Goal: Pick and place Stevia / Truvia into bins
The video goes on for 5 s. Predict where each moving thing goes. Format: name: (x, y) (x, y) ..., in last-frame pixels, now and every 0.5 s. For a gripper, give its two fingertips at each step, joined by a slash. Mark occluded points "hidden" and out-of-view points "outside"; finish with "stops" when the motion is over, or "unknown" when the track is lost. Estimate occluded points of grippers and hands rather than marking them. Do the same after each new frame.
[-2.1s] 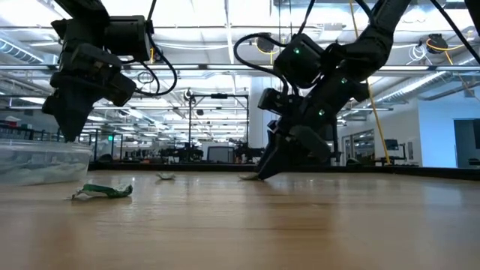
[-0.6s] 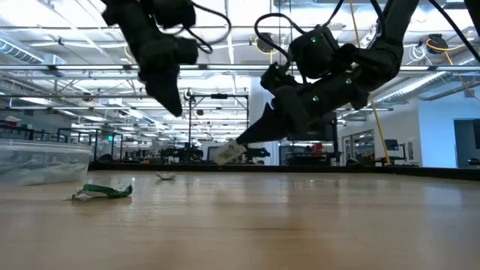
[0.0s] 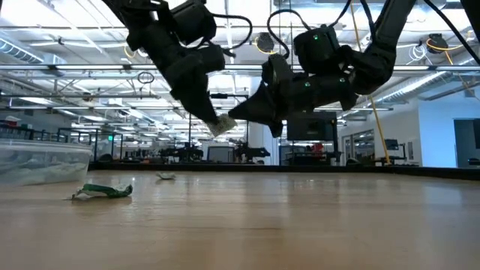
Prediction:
white sweetener packet: (221, 124) (219, 121) (182, 130) (92, 106) (28, 135) (18, 159) stops
crumpled white sweetener packet: (166, 176) (166, 176) (166, 176) (166, 176) (166, 176) (166, 176) (166, 176) (166, 176) (167, 176) (152, 149) (86, 102)
robot's left gripper: (217, 126)/(217, 122) (222, 124)/(222, 122) (208, 130)/(208, 130) (95, 103)/(96, 103) (28, 144)/(30, 144) (41, 141)/(47, 138) (155, 113)/(159, 108) (152, 168)/(161, 164) (155, 179)/(161, 177) (165, 167)/(165, 167) (86, 97)/(86, 97)
robot's right gripper: (230, 116)/(230, 116) (229, 111)/(229, 111) (228, 109)/(229, 113) (235, 124)/(237, 129) (238, 127)/(240, 132) (238, 129)/(240, 133) (238, 128)/(240, 133) (238, 128)/(240, 133) (238, 128)/(240, 133) (238, 128)/(240, 133) (243, 139)/(246, 144)

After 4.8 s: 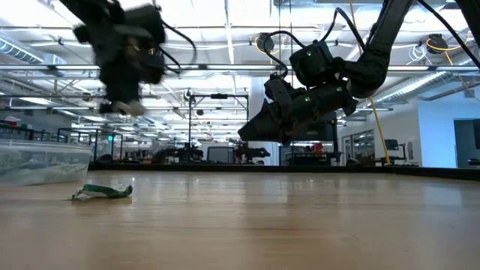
crumpled white sweetener packet: (129, 108) (42, 105) (36, 150) (30, 162) stops
robot's left gripper: (142, 118)/(142, 117) (35, 112)/(35, 112) (36, 143)/(36, 142) (70, 118)/(71, 110) (120, 109)/(117, 99) (128, 163)/(120, 155) (136, 160)/(122, 156) (116, 169)/(101, 165) (129, 160)/(117, 155) (139, 160)/(137, 152) (119, 177)/(107, 175)
robot's right gripper: (241, 135)/(243, 140) (242, 137)/(244, 142) (243, 140)/(246, 143) (243, 139)/(246, 143) (232, 115)/(234, 121) (234, 123)/(237, 129) (236, 128)/(238, 135) (235, 132)/(238, 138) (234, 131)/(237, 137) (233, 128)/(235, 135) (232, 127)/(235, 136)

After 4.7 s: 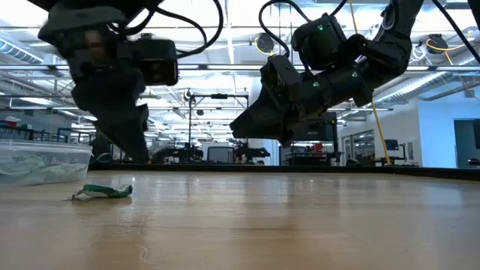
robot's left gripper: (143, 160)/(140, 153) (122, 178)/(110, 177) (133, 177)/(123, 177) (136, 170)/(125, 168) (181, 135)/(175, 128) (207, 110)/(202, 102) (210, 102)/(206, 93) (218, 98)/(209, 73) (217, 121)/(200, 104) (223, 121)/(219, 105) (176, 161)/(144, 149)

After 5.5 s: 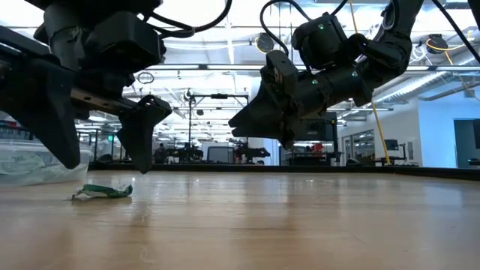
green and white sweetener packet: (103, 192) (103, 192) (103, 192) (108, 194) (103, 181) (61, 142) (38, 134) (28, 154) (26, 159) stops
robot's left gripper: (145, 170)/(76, 164) (140, 169)/(94, 168) (120, 178)/(70, 174) (119, 204)/(74, 206) (108, 196)/(94, 196) (55, 139)/(47, 137) (43, 125)/(37, 124) (51, 146)/(21, 148) (67, 95)/(41, 95) (61, 58)/(58, 45) (91, 42)/(87, 22)
robot's right gripper: (231, 125)/(234, 133) (231, 124)/(234, 132) (230, 123)/(234, 132) (230, 122)/(233, 131) (231, 124)/(234, 132) (231, 124)/(234, 132) (230, 123)/(234, 132) (231, 124)/(234, 132) (237, 48)/(235, 61) outside (375, 4)/(364, 18)

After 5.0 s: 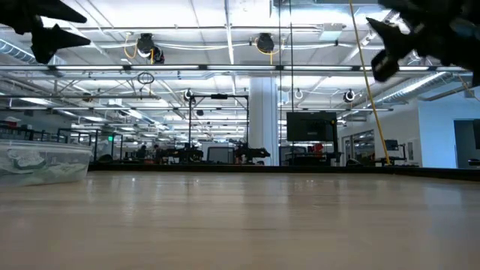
robot's left gripper: (91, 42)/(87, 22) (84, 18)/outside (82, 33)/(81, 14) outside (89, 39)/(60, 12) (96, 53)/(72, 29) stops
robot's right gripper: (375, 4)/(364, 18) (376, 30)/(367, 43) (383, 42)/(374, 55) stops

